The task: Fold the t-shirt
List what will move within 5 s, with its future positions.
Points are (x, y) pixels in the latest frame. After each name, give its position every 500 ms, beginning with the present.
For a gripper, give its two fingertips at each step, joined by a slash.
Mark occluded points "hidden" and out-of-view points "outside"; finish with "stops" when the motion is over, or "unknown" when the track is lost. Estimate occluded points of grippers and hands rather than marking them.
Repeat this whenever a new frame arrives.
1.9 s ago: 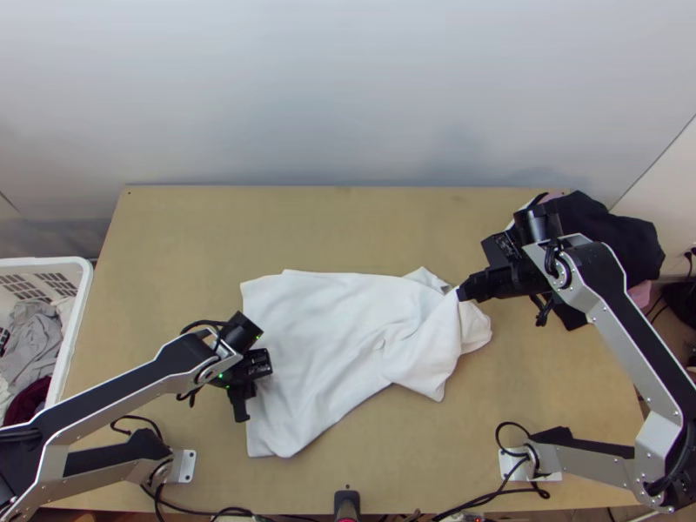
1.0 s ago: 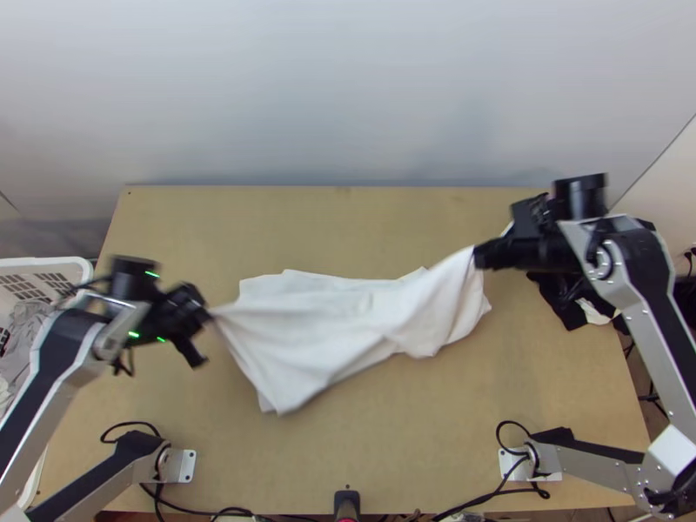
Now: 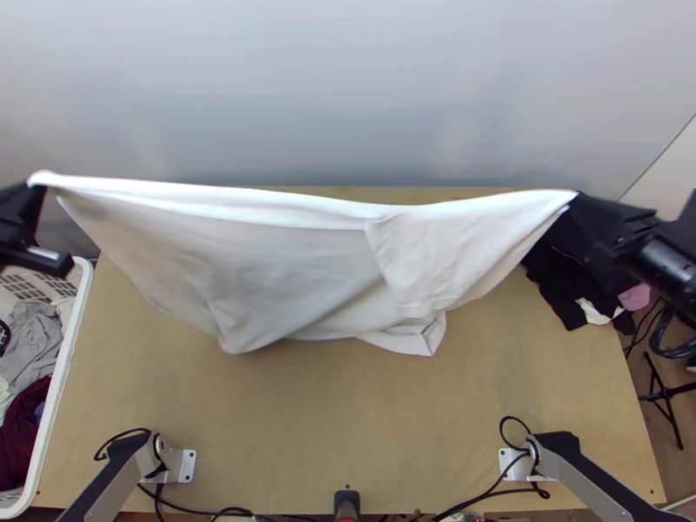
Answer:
white t-shirt: (313, 256) (329, 279) (345, 303) (361, 326) (361, 294) (355, 215) (357, 204) (351, 294) (345, 328) (340, 302) (341, 309)
robot's left gripper: (47, 178)/(47, 178) outside (85, 264)/(85, 264) (120, 307)/(120, 307) (143, 251)/(143, 251) (157, 148)/(157, 148) (108, 175)/(108, 175) (47, 284)/(47, 284) (139, 253)/(139, 253) (185, 230)/(185, 230) (167, 220)/(199, 241)
robot's right gripper: (564, 191)/(564, 191) (690, 105)/(690, 105) (618, 167)/(618, 167) (571, 222)/(571, 222) (532, 171)/(532, 171) (524, 73)/(524, 73) (571, 98)/(571, 98) (659, 196)/(659, 196) (537, 195)/(537, 195) (454, 175)/(457, 175) (430, 181)/(462, 177)

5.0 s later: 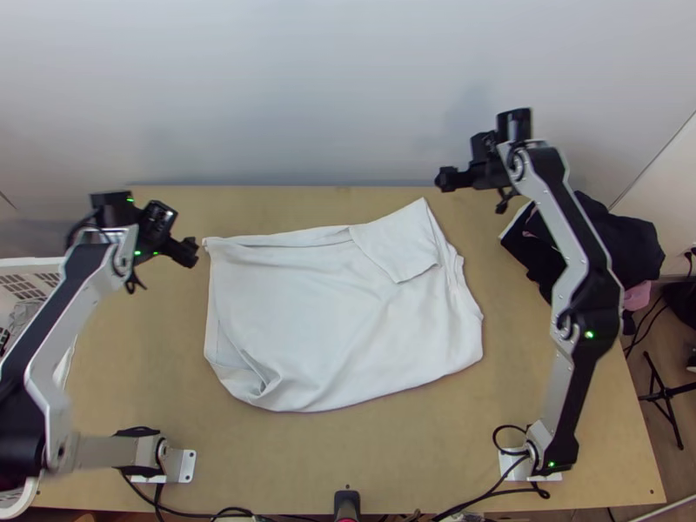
robot's left gripper: (167, 220)/(199, 241) (191, 304)/(215, 334) (212, 351)/(232, 383) (230, 356)/(248, 388) (244, 360)/(261, 389) (245, 367)/(263, 393) (250, 371)/(267, 398) (251, 372)/(268, 399) (248, 368)/(267, 391) (256, 375)/(269, 391) (263, 387)/(265, 390)
robot's right gripper: (430, 181)/(462, 177) (447, 221)/(482, 214) (454, 319)/(486, 306) (457, 346)/(488, 331) (459, 346)/(489, 331) (459, 347)/(489, 331) (462, 348)/(492, 332) stops

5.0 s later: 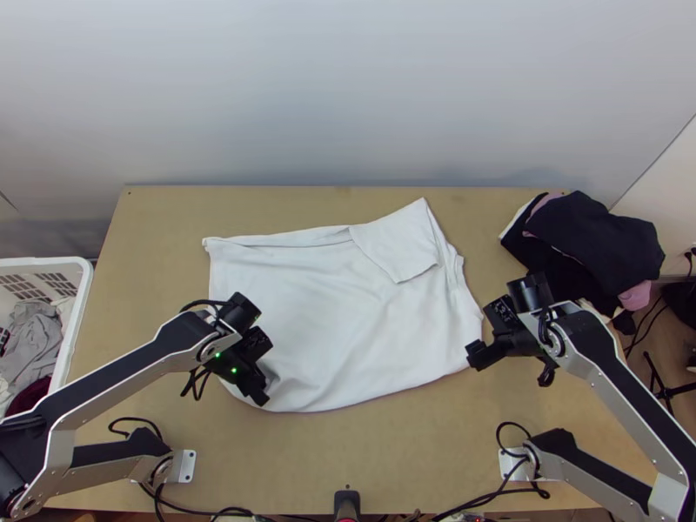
white t-shirt: (341, 309) (341, 309) (341, 309) (341, 309) (341, 307) (339, 302) (337, 300) (336, 299) (334, 290) (332, 287) (338, 290)
robot's left gripper: (263, 387)/(265, 390) (257, 378)/(257, 378) (244, 381)/(244, 381) (236, 384)/(236, 384) (212, 351)/(212, 351) (184, 332)/(184, 332) (174, 327)/(174, 327) (172, 330)/(172, 330) (158, 315)/(158, 315) (111, 266)/(111, 266) (77, 248)/(77, 248)
robot's right gripper: (465, 352)/(495, 334) (461, 352)/(491, 334) (457, 349)/(486, 332) (463, 355)/(493, 338) (467, 369)/(496, 351) (460, 368)/(484, 351) (457, 363)/(472, 352) (454, 353)/(458, 350) (465, 322)/(465, 321) (498, 260)/(499, 259) (548, 241)/(549, 240)

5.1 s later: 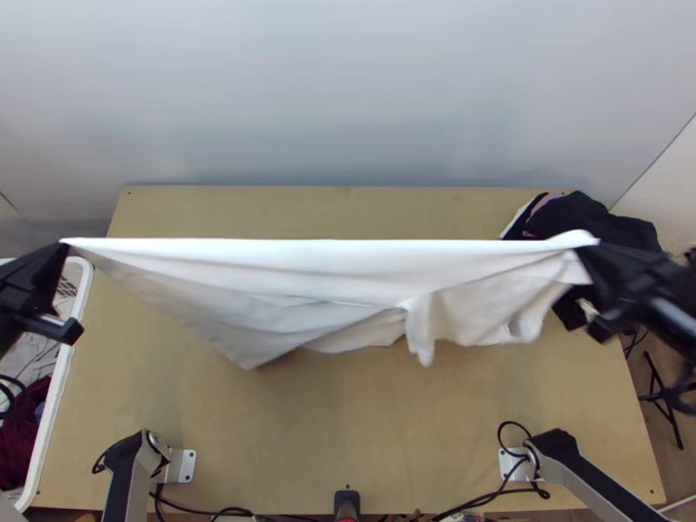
white t-shirt: (339, 290) (348, 326) (352, 319) (351, 296) (349, 274) (348, 265) stops
robot's left gripper: (67, 241)/(67, 241) (71, 260)/(71, 260) (103, 263)/(103, 263) (140, 222)/(140, 222) (173, 209)/(174, 210) (190, 229)/(220, 243) (236, 317)/(259, 344) (245, 343)/(264, 375) (237, 334)/(251, 369) (241, 338)/(250, 376) (249, 348)/(256, 384)
robot's right gripper: (570, 236)/(571, 236) (622, 275)/(622, 275) (568, 252)/(569, 252) (485, 178)/(486, 178) (461, 153)/(462, 153) (435, 184)/(464, 180) (453, 238)/(485, 234) (455, 292)/(486, 287) (452, 303)/(484, 298) (449, 302)/(480, 298) (448, 300)/(478, 296)

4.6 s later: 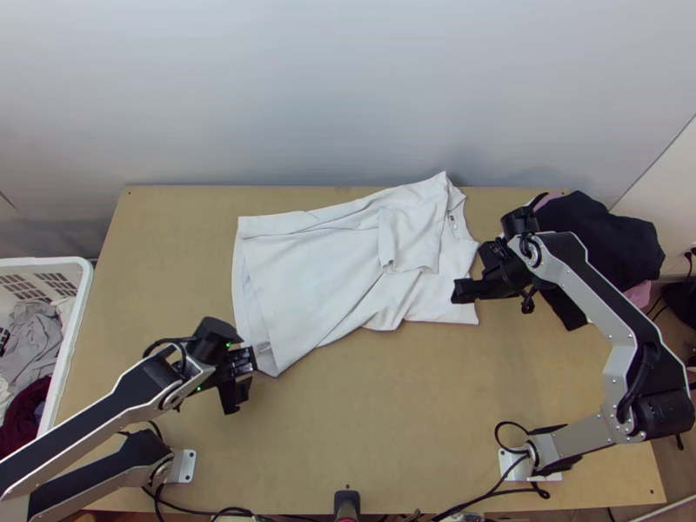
white t-shirt: (348, 265) (348, 265) (348, 265) (348, 265) (348, 265) (350, 264) (353, 261) (386, 272) (337, 261) (343, 285) (349, 309)
robot's left gripper: (243, 342)/(252, 379) (250, 348)/(257, 383) (250, 341)/(256, 373) (252, 339)/(258, 370) (254, 356)/(256, 368) (255, 359)/(255, 359) (233, 318)/(233, 318) (164, 273)/(164, 273) (65, 188)/(65, 188) (24, 252)/(24, 252) outside
robot's right gripper: (448, 302)/(479, 297) (448, 301)/(478, 296) (448, 302)/(478, 299) (451, 300)/(471, 297) (454, 297)/(465, 296) (457, 293)/(457, 293) (471, 276)/(471, 276) (502, 224)/(502, 224) (572, 168)/(572, 167) (692, 242)/(692, 242) outside

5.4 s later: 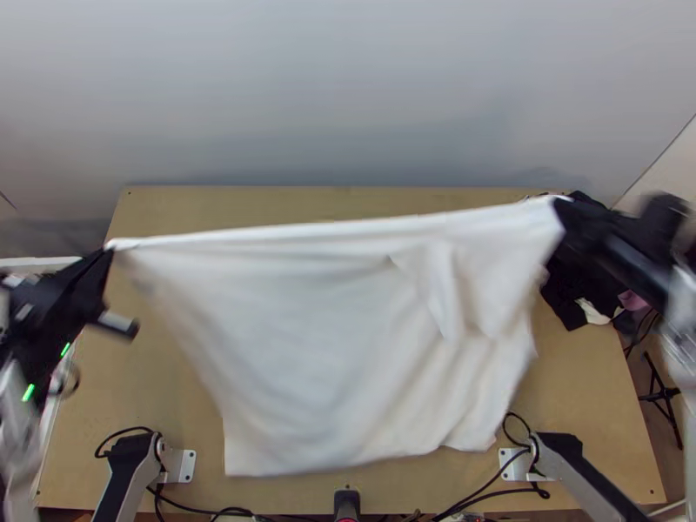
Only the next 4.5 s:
white t-shirt: (353, 328) (345, 310) (344, 312) (345, 316) (345, 320) stops
robot's left gripper: (112, 245)/(112, 245) (170, 228)/(170, 228) (200, 250)/(200, 250) (211, 257)/(212, 257) (224, 265)/(224, 265) (223, 285)/(224, 286) (194, 275)/(224, 293) (197, 310)/(222, 336) (207, 369)/(216, 409) (218, 369)/(224, 410)
robot's right gripper: (548, 194)/(548, 194) (472, 190)/(472, 190) (456, 196)/(456, 196) (454, 207)/(455, 207) (457, 231)/(457, 231) (456, 248)/(458, 247) (445, 252)/(474, 249) (458, 271)/(492, 268) (459, 338)/(493, 325) (462, 376)/(491, 358)

